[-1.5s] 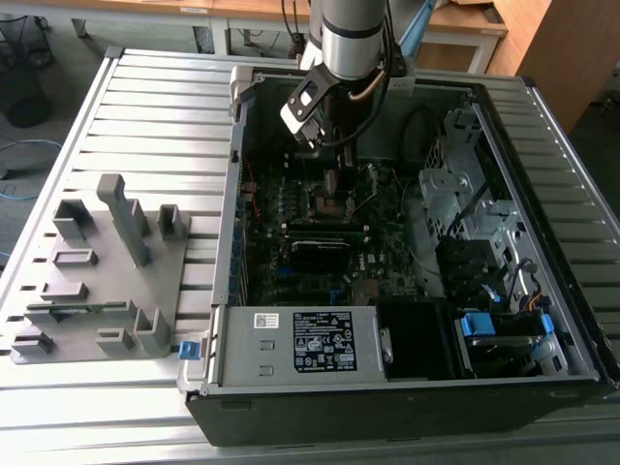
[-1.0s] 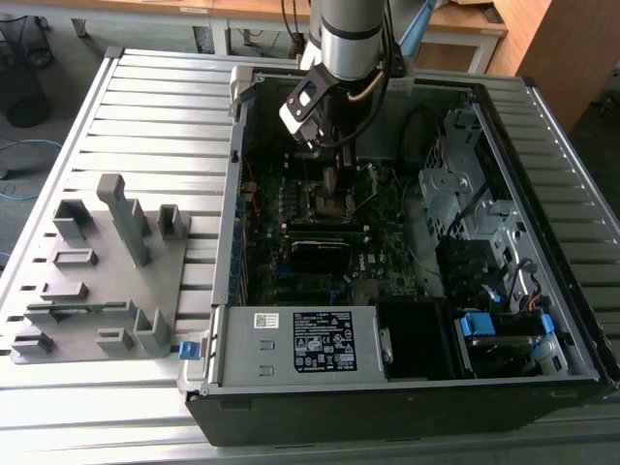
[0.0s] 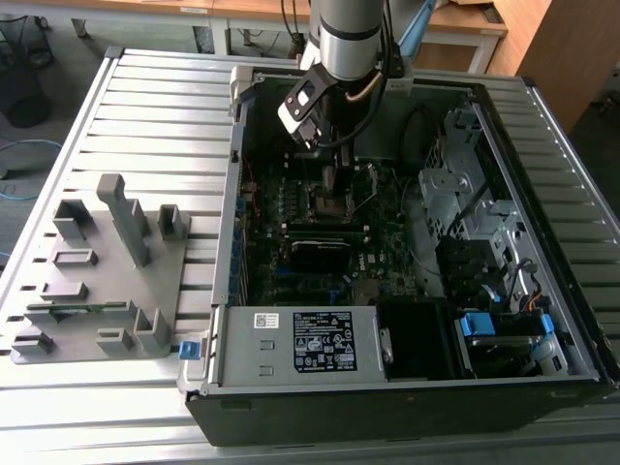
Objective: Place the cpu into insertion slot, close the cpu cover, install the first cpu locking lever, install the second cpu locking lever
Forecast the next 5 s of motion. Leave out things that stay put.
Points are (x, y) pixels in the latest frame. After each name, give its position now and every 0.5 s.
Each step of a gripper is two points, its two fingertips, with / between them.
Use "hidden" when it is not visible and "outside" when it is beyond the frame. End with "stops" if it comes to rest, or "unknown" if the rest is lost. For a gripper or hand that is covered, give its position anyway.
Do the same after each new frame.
black robot gripper: (339, 192)/(333, 170) (338, 193)/(333, 170) (337, 194)/(333, 171) (336, 195)/(332, 172) (336, 197)/(332, 173) (336, 197)/(332, 173) (336, 197)/(332, 173) (336, 197)/(332, 173) (336, 197)/(332, 174) (336, 200)/(332, 177) (334, 203)/(331, 180)

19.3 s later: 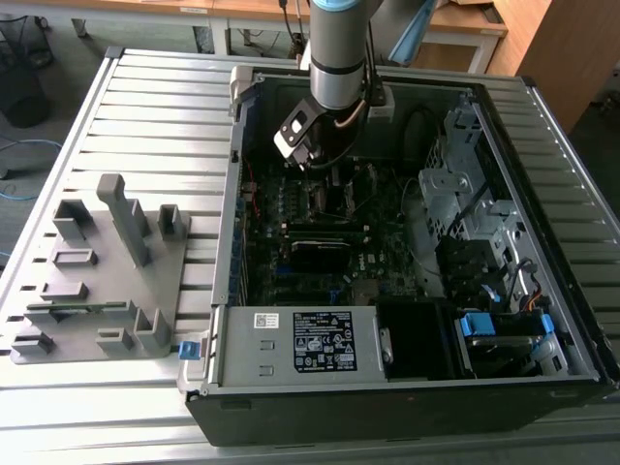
black robot gripper: (331, 213)/(330, 190) (331, 213)/(330, 190) (331, 214)/(330, 190) (331, 214)/(330, 190) (331, 214)/(330, 189) (331, 215)/(330, 189) (332, 214)/(331, 188) (332, 212)/(331, 185) (332, 209)/(331, 182) stops

